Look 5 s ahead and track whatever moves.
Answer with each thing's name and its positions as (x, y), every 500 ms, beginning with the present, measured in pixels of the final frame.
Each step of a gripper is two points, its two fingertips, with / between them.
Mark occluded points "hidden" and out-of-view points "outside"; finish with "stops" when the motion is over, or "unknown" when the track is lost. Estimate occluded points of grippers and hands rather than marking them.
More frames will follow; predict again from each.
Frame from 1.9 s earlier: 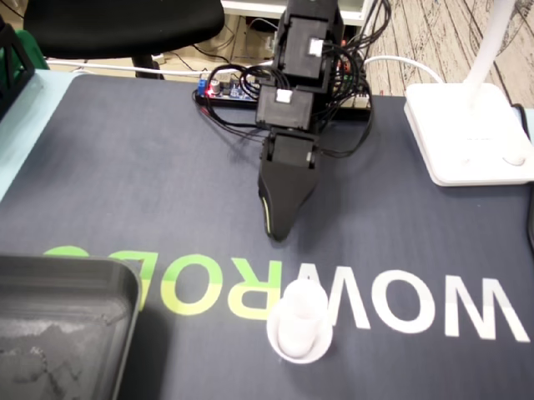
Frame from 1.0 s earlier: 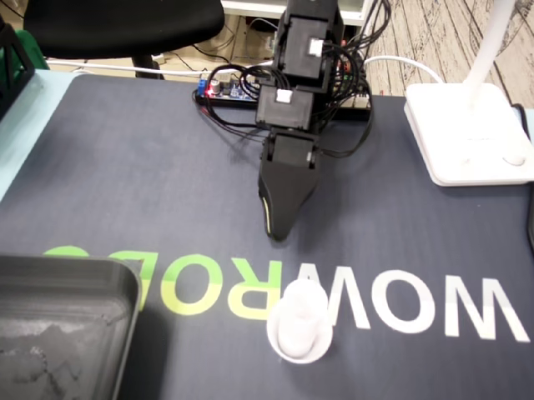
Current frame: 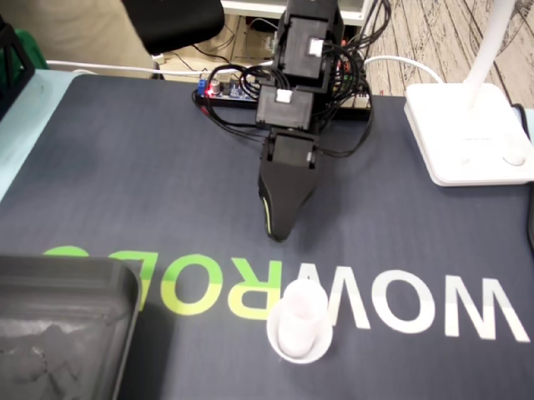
black robot gripper: (274, 237)/(279, 239) (274, 237)/(279, 239) (274, 237)/(279, 239) (274, 237)/(279, 239) (274, 237)/(279, 239) (269, 239)/(282, 239) (264, 241)/(286, 240) (251, 233)/(314, 236) (250, 268)/(335, 275) (259, 304)/(350, 309) (263, 331)/(353, 335)

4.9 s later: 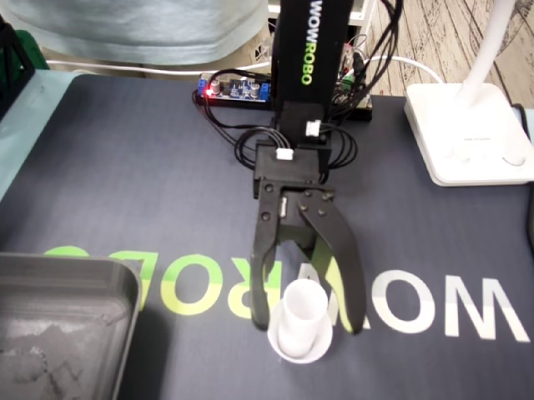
white plastic tube: (302, 317) (302, 317) (302, 317) (300, 317) (303, 316) (310, 314) (312, 308) (314, 307) (314, 307) (310, 307) (306, 306)
small white cup: (300, 330) (300, 330) (300, 330) (300, 330) (302, 329) (310, 325) (311, 318) stops
black robot gripper: (262, 329)/(354, 333) (267, 340)/(350, 344) (272, 351)/(345, 355) (274, 354)/(333, 359) (280, 354)/(326, 359) (291, 356)/(330, 359) (295, 351)/(335, 355) (294, 348)/(342, 352) (290, 346)/(345, 349) (280, 347)/(335, 350) (285, 348)/(328, 352)

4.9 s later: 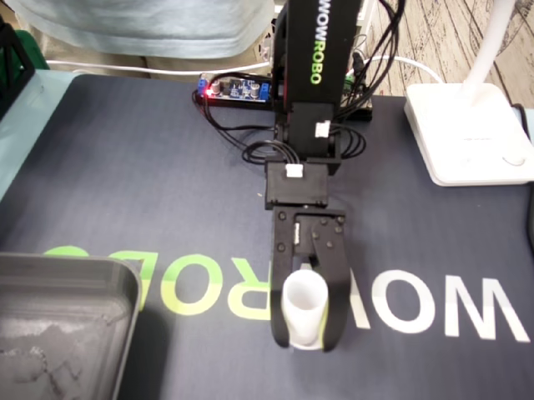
white plastic tube: (305, 306) (313, 307) (302, 313) (104, 356) hidden hidden hidden hidden hidden (138, 293) (225, 275)
black robot gripper: (284, 347)/(327, 350) (293, 358)/(336, 362) (283, 377)/(330, 384) (51, 398)/(65, 398) outside outside outside outside outside (91, 335)/(101, 339) (187, 331)/(222, 340)

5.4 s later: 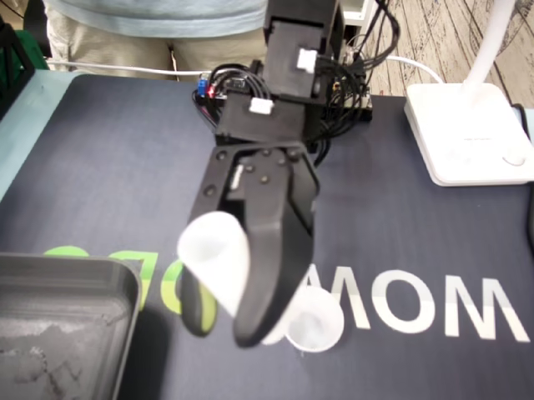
white plastic tube: (235, 275) (316, 288) (334, 292) (329, 301) (325, 313) (323, 322) (322, 329) (322, 336) (314, 327) (307, 316) (306, 317)
small white cup: (311, 318) (311, 318) (311, 318) (310, 316) (309, 313) (307, 315) (306, 320) (304, 325) stops
black robot gripper: (200, 335)/(244, 346) (289, 355)/(340, 361) (308, 347)/(350, 350) (305, 347)/(344, 348) (304, 357)/(340, 358) (302, 365)/(342, 365) (299, 370)/(347, 370) (296, 375)/(352, 375) (291, 358)/(357, 357) (289, 319)/(370, 320) (285, 269)/(353, 267)

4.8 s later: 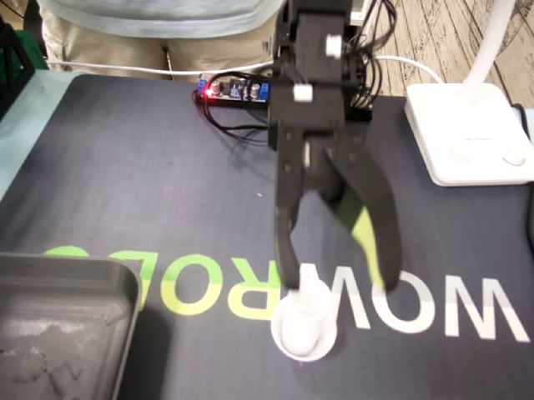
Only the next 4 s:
black robot gripper: (292, 288)/(385, 292) (274, 240)/(305, 230) (279, 240)/(286, 241) stops

